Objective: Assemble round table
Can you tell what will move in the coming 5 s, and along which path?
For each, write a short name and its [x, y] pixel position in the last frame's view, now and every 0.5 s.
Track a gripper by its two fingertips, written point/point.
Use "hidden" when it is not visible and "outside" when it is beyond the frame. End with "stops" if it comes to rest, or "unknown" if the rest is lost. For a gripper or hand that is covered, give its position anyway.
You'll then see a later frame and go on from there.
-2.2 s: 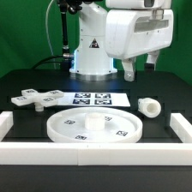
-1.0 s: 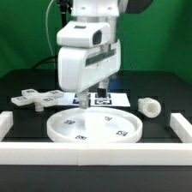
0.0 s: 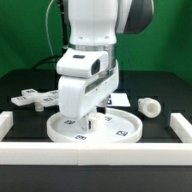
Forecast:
white round tabletop: [95, 127] [95, 126] [102, 127] [113, 129] [125, 131] [129, 131] stops
gripper: [87, 129]/[100, 117] [90, 127]/[98, 119] [90, 127]/[98, 119] [110, 130]/[116, 122] [122, 132]/[126, 124] [125, 132]/[129, 124] [122, 128]/[131, 116] [122, 101]/[138, 94] [123, 100]/[141, 94] [133, 97]/[161, 95] [137, 97]/[165, 96]

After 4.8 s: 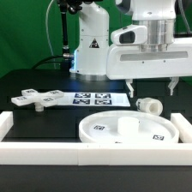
white cylindrical table leg: [150, 107] [150, 107] [150, 107] [150, 107] [150, 107] [150, 107] [148, 94] [149, 81] [141, 76] [137, 78] [134, 85]
gripper: [137, 97]/[166, 96] [138, 96]/[165, 96] [134, 96]/[162, 96] [135, 101]/[162, 101] [139, 109]/[165, 109] [144, 110]/[160, 110] [141, 97]/[158, 97] [141, 80]/[158, 79] [133, 84]/[152, 81] [127, 81]/[146, 78] [124, 85]/[144, 83]

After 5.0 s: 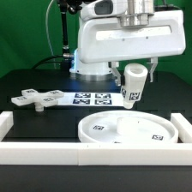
white cylindrical table leg: [134, 85] [124, 89] [125, 93] [130, 95] [133, 96] [134, 96] [133, 96] [131, 97] [129, 94] [129, 98] [128, 104]
gripper: [124, 85]/[144, 83] [114, 85]/[135, 85] [116, 88]/[136, 89] [124, 89]/[144, 89] [123, 91]/[143, 91] [125, 91]/[145, 91] [124, 91]/[144, 91] [121, 91]/[141, 91] [120, 89]/[140, 89] [120, 92]/[140, 92] [119, 99]/[139, 98]

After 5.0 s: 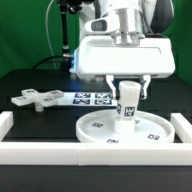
gripper: [119, 99]/[139, 98] [117, 100]/[141, 100] [110, 87]/[141, 87] [112, 81]/[144, 82] [116, 88]/[147, 86] [118, 89]/[147, 85] [111, 91]/[139, 86] [115, 92]/[143, 87] [121, 93]/[138, 90] [121, 93]/[141, 90] [121, 90]/[141, 91]

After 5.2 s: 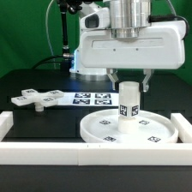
gripper: [121, 90]/[141, 91] [127, 89]/[141, 92] [130, 89]/[139, 92] [121, 88]/[144, 92] [119, 90]/[151, 90] [119, 93]/[151, 90] [123, 96]/[149, 90] [128, 96]/[142, 89] [133, 96]/[136, 89] [140, 98]/[130, 90] [138, 98]/[126, 91]

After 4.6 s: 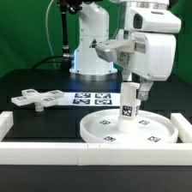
gripper: [141, 98]/[128, 90] [137, 97]/[127, 92] [134, 97]/[130, 92] [130, 97]/[136, 93] [126, 96]/[139, 94] [122, 95]/[141, 94] [119, 95]/[140, 96] [121, 95]/[140, 96] [125, 95]/[135, 97] [129, 94]/[135, 98] [124, 95]/[141, 98]

